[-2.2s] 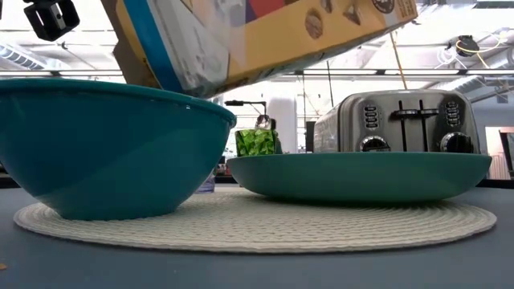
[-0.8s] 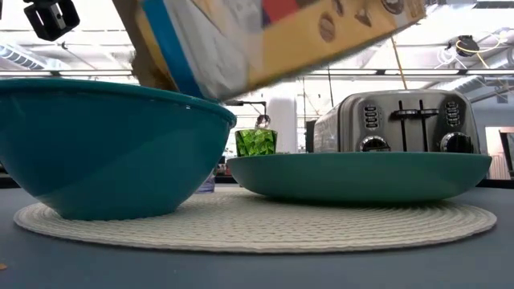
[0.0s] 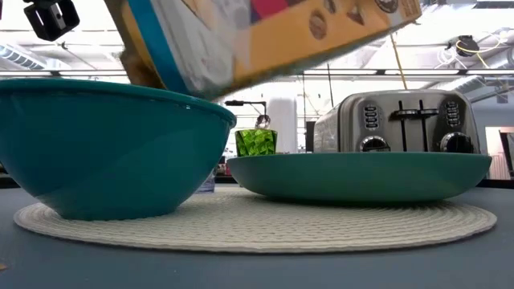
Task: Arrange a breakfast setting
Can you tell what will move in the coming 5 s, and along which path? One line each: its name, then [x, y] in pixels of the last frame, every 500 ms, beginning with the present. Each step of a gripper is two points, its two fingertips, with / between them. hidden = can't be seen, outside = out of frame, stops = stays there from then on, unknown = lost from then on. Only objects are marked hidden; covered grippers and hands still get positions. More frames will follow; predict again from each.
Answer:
yellow cereal box: [263, 22] [253, 6] [260, 16] [259, 7] [261, 3] [262, 9] [263, 15] [265, 5] hidden hidden hidden
robot's left gripper: outside outside outside outside outside outside outside outside outside outside [136, 3]/outside

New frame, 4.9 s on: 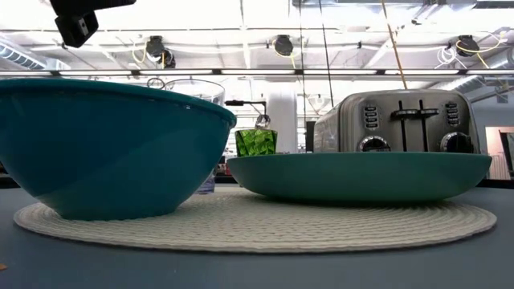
robot's left gripper: [132, 2]/outside outside outside outside [203, 6]/outside [236, 14]/outside outside outside outside outside outside

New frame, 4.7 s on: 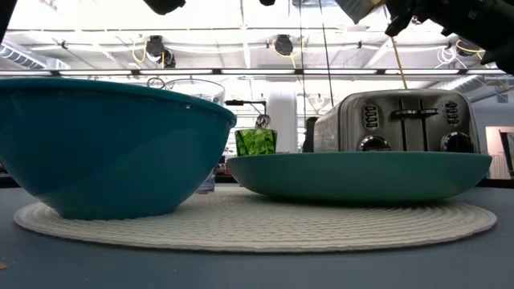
yellow cereal box: [357, 5] [357, 6] [357, 6] [355, 7] [353, 7] [341, 4] [263, 1] [215, 3] [168, 29] [143, 67] [132, 82]
robot's left gripper: outside outside outside outside outside outside outside outside [147, 33]/[156, 31] [124, 84]/[134, 84] [122, 103]/[131, 102]
robot's right gripper: outside outside outside outside outside outside outside outside outside outside/[352, 1] outside/[352, 1]

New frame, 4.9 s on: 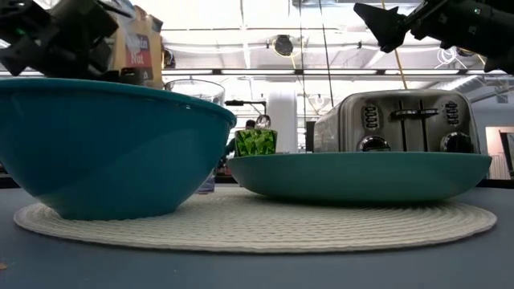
yellow cereal box: [133, 80] [132, 90] [131, 99] [129, 104] [128, 104] [129, 104] stops
robot's left gripper: [121, 99]/[131, 98] [119, 116]/[129, 115] [117, 123]/[126, 123] [117, 124]/[127, 123] [118, 124]/[127, 123] [113, 125]/[133, 123] [108, 125]/[138, 122] [108, 125]/[138, 123] [114, 118]/[144, 115] [118, 100]/[147, 96] [123, 80]/[150, 74]

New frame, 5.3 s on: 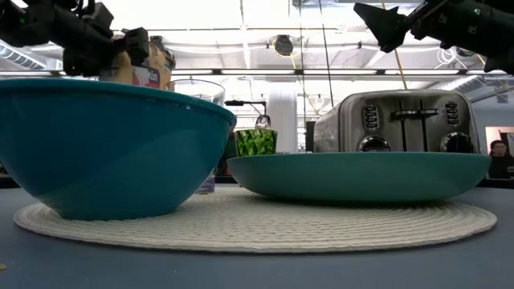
robot's left gripper: [124, 72]/[152, 65] [124, 58]/[150, 50] [120, 48]/[147, 38] [118, 43]/[144, 31] [115, 30]/[140, 15] outside outside outside outside outside outside
robot's right gripper: outside/[352, 1] outside/[352, 1] outside/[352, 1] outside/[353, 1] outside/[353, 1] outside/[353, 1] outside/[353, 1] outside outside/[341, 18] outside/[361, 5] [343, 21]/[363, 28]

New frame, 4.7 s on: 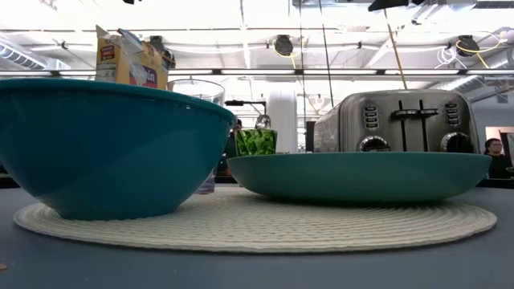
robot's right gripper: outside/[367, 5] [339, 44]/[359, 50] [347, 74]/[366, 75] [351, 89]/[370, 87] [350, 95]/[369, 92] [353, 92]/[371, 89] [356, 100]/[369, 97] [355, 103]/[364, 101] [360, 102]/[364, 101] [361, 102]/[363, 102] [363, 84]/[365, 84]

